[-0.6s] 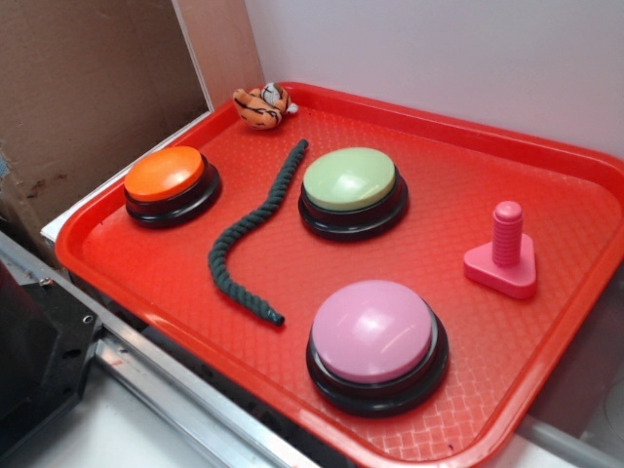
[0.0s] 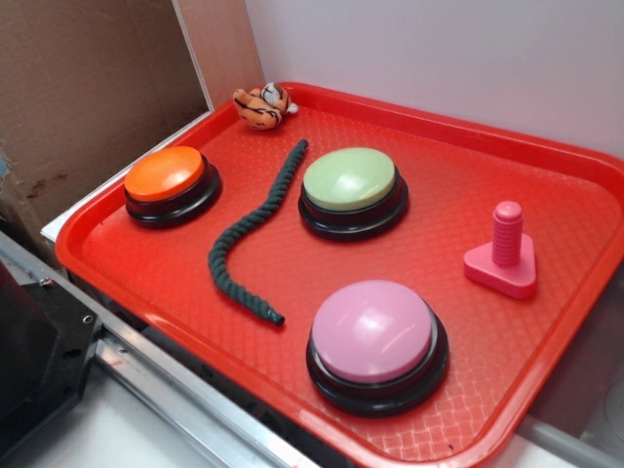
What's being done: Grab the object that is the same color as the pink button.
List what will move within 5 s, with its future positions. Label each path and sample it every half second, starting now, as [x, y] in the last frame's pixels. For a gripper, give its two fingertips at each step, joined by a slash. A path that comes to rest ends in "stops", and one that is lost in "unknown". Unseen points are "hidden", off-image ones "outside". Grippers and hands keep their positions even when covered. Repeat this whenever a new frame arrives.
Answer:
robot's right gripper: outside outside outside [420, 11]/[444, 58] [419, 40]/[436, 89] [467, 179]/[467, 235] [492, 197]/[493, 251] [486, 206]/[488, 256] [505, 224]/[508, 267] [506, 232]/[510, 262] [405, 69]/[418, 96]

